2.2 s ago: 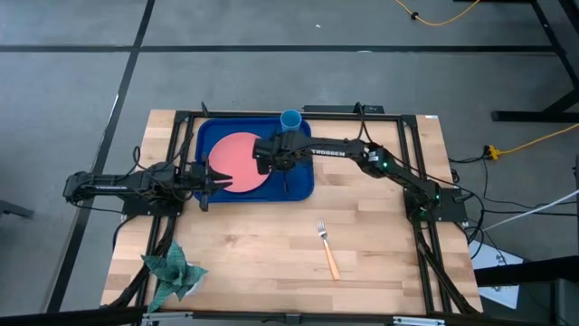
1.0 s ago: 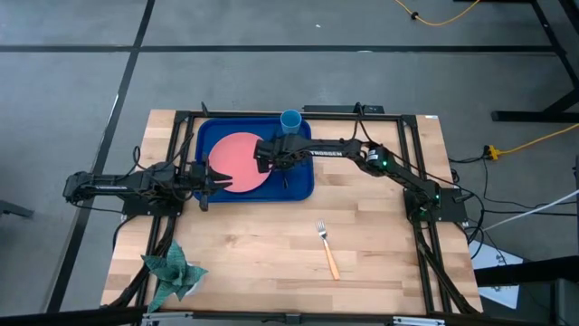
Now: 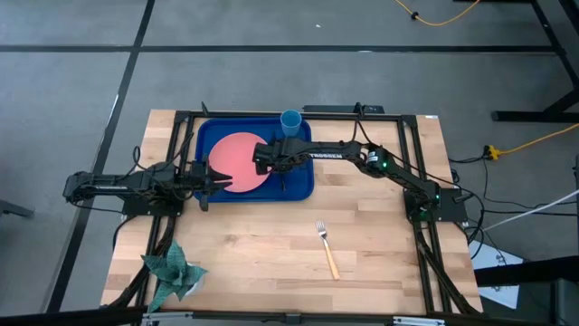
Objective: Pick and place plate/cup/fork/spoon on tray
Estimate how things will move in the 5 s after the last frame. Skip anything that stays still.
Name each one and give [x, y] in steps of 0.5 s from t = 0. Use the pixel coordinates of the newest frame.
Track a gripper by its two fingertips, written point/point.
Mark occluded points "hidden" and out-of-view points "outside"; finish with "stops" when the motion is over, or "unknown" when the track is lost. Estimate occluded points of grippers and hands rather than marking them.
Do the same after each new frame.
right gripper: [280, 171]/[285, 171] [280, 171]/[285, 171] [277, 171]/[289, 170] [278, 170]/[290, 170] [305, 235]/[318, 231] [318, 255]/[331, 250] [319, 253]/[332, 248] [321, 250]/[333, 245] [322, 246]/[335, 242] [324, 243]/[337, 238] [321, 247]/[334, 243]

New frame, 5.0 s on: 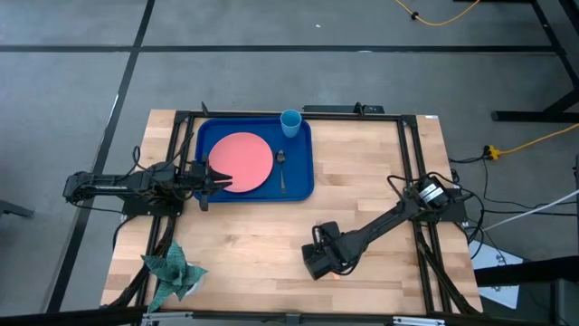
fork with wooden handle: [328, 251] [328, 251] [328, 251] [328, 251] [328, 251] [328, 251] [328, 251] [328, 251] [323, 247] [309, 213] [300, 189]
right gripper: [321, 247]/[334, 243] [322, 247]/[335, 243] [321, 247]/[334, 243] [321, 247]/[333, 243] [320, 247]/[333, 243] [322, 247]/[333, 243] [324, 247]/[331, 244] [325, 246]/[329, 245] [320, 243]/[324, 242] [307, 210]/[310, 209] [298, 186]/[301, 185]

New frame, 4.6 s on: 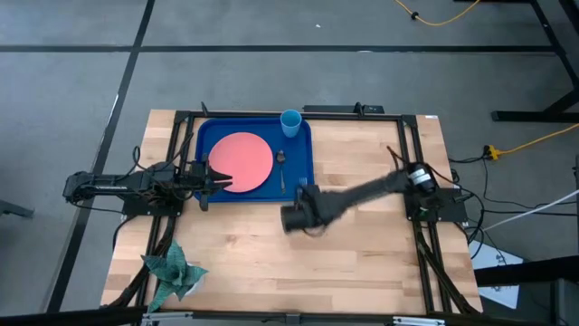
fork with wooden handle: [307, 206] [298, 185] [292, 169] stops
right gripper: [304, 202]/[308, 201] [296, 182]/[300, 181] [290, 165]/[293, 165] [291, 164]/[295, 164] [290, 166]/[295, 166] [287, 168]/[299, 168] [283, 181]/[295, 183] [286, 196]/[295, 201] [315, 200]/[319, 206] [343, 205]/[343, 210] [354, 204]/[355, 209]

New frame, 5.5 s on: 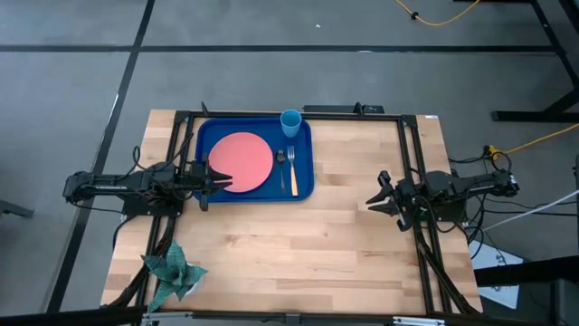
left gripper: [233, 177]/[233, 183] [233, 177]/[233, 183] [233, 177]/[233, 183] [232, 180]/[232, 187] [231, 191]/[230, 198] stops

